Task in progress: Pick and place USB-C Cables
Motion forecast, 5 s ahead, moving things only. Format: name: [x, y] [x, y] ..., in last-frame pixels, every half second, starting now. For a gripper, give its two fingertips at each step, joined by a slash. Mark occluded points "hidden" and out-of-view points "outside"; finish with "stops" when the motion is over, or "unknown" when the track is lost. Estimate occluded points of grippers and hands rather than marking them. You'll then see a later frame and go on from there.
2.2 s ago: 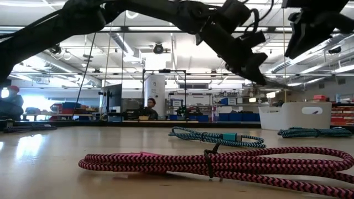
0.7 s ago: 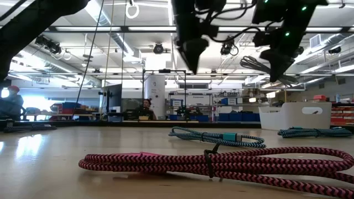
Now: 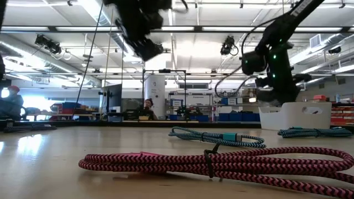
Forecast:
dark purple coiled cable: [30, 128] [30, 128] [30, 128] [30, 128] [30, 128] [30, 128] [30, 128] [30, 128] [36, 125] [92, 96] [168, 58]
robot's left gripper: [141, 51]/[147, 59] [127, 27]/[134, 32] [127, 25]/[134, 30] [128, 26]/[134, 31] [124, 53]/[129, 55] [69, 74]/[75, 77] outside/[4, 137] [0, 130]/[15, 137] [12, 134]/[17, 136] [85, 119]/[85, 119] [178, 68]/[178, 67]
robot's right gripper: [288, 112]/[290, 111] [285, 118]/[291, 114] [251, 77]/[257, 77] [226, 72]/[228, 75] [210, 36]/[202, 42] [217, 58]/[207, 63] [215, 68]/[204, 72] [216, 70]/[205, 74] [218, 73]/[206, 77] [221, 80]/[215, 83] [210, 45]/[204, 55]

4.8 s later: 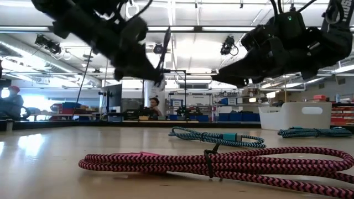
dark purple coiled cable: [163, 58] [176, 57] [188, 57] [200, 56] hidden hidden hidden hidden hidden hidden hidden
light blue braided cable: [217, 137] [217, 137] [217, 137] [217, 137] [217, 137] [217, 137] [217, 137] [226, 138] [243, 137] [220, 112] [222, 107]
robot's left gripper: [160, 81]/[161, 81] [183, 68]/[184, 67] [185, 63]/[186, 62] [175, 81]/[179, 79] [165, 86]/[173, 85] [166, 86]/[172, 85] [172, 87]/[174, 85] [185, 129]/[180, 133] [199, 148]/[197, 149] [194, 112]/[194, 112] [196, 108]/[196, 109]
robot's right gripper: [218, 71]/[212, 77] [201, 26]/[195, 38] [172, 35]/[170, 42] [195, 58]/[195, 59] [278, 100]/[279, 99] [273, 105]/[281, 101] [253, 54]/[244, 63] [275, 39]/[261, 52] [290, 49]/[273, 63] [278, 65]/[265, 72] [230, 108]/[224, 105]

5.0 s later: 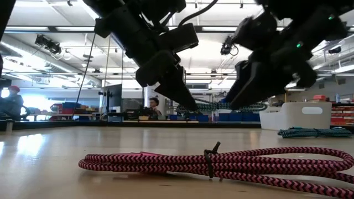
light blue braided cable: [222, 107] [262, 95] [302, 84] [299, 98] [303, 107] stops
pink braided cable: [221, 168] [221, 168] [221, 168] [221, 168] [221, 168] [221, 168] [221, 168] [212, 151] [181, 113] [172, 101] [175, 103]
robot's left gripper: [196, 108]/[196, 109] [191, 110]/[192, 112] [173, 115]/[178, 123] [179, 112]/[182, 118] [179, 112]/[182, 118] [165, 68]/[156, 59] [169, 138]/[155, 165] [163, 182]/[163, 187] [154, 106]/[155, 107] [154, 99]/[155, 99] [160, 96]/[161, 97]
robot's right gripper: [230, 108]/[224, 105] [238, 113]/[238, 113] [302, 86]/[303, 85] [293, 94]/[297, 93] [280, 86]/[287, 84] [270, 44]/[262, 51] [351, 3]/[314, 29] outside outside outside/[273, 8] [277, 79]/[237, 73]

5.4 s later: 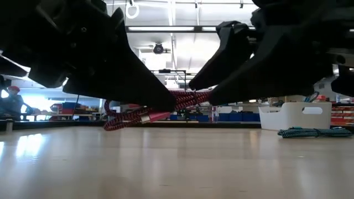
pink braided cable: [178, 105] [191, 118] [240, 67] [271, 86] [284, 102] hidden hidden hidden hidden hidden hidden
teal braided cable: [315, 133] [315, 133] [315, 133] [315, 133] [315, 133] [315, 133] [315, 133] [315, 133] [315, 133] [296, 113] [264, 80]
robot's left gripper: [169, 101]/[170, 101] [171, 98]/[175, 98] [159, 31]/outside [123, 16]/[130, 16] outside outside outside [268, 75]/[274, 71] [281, 137]/[296, 135] [288, 141]/[297, 140] [271, 117]/[273, 117]
robot's right gripper: [211, 99]/[195, 87] [216, 120]/[215, 119] [251, 71]/[251, 71] [294, 82]/[294, 82] [288, 107]/[289, 107] [255, 61]/[263, 64] [251, 3]/[253, 15] outside outside outside outside

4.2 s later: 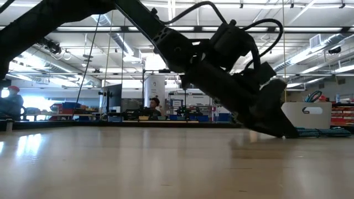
teal braided cable: [315, 133] [283, 100] [251, 67] [217, 31] [207, 23] [235, 31] [255, 30] [279, 62] [296, 89] [299, 96] [302, 103]
robot's left gripper: [281, 142]/[294, 143] [290, 144]/[294, 144] [251, 74]/[252, 73] [187, 22]/[187, 20] [180, 7]/[180, 5] [222, 32]/[222, 31] [229, 19]/[230, 17] [201, 58]/[206, 49] [198, 59]/[202, 50] [207, 52]/[209, 45] [207, 52]/[208, 45]
robot's right gripper: outside outside outside outside/[239, 0] [207, 11]/[206, 23] outside/[273, 6] [255, 31]/[253, 38] [282, 72]/[283, 72] [282, 96]/[293, 95] [310, 35]/[325, 48] outside

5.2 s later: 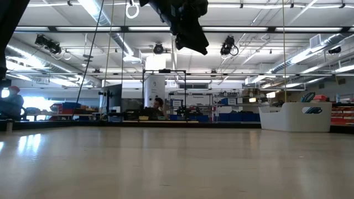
green coiled cable: hidden hidden [306, 62] [308, 81] [310, 100] [311, 107] stops
robot's left gripper: [206, 53]/[207, 46] [205, 50]/[206, 42] [200, 53]/[200, 45] [201, 50]/[202, 41] [200, 41]/[203, 31] [206, 28]/[212, 20] [203, 33]/[209, 24] [204, 32]/[211, 23] [199, 30]/[205, 21] [171, 30]/[173, 25] [119, 46]/[119, 43]
robot's right gripper: outside outside [294, 61]/[295, 61] [279, 76]/[279, 76] [274, 75]/[284, 76] outside outside outside/[291, 4] [271, 46]/[270, 52] [271, 51]/[270, 56] [271, 51]/[270, 56]

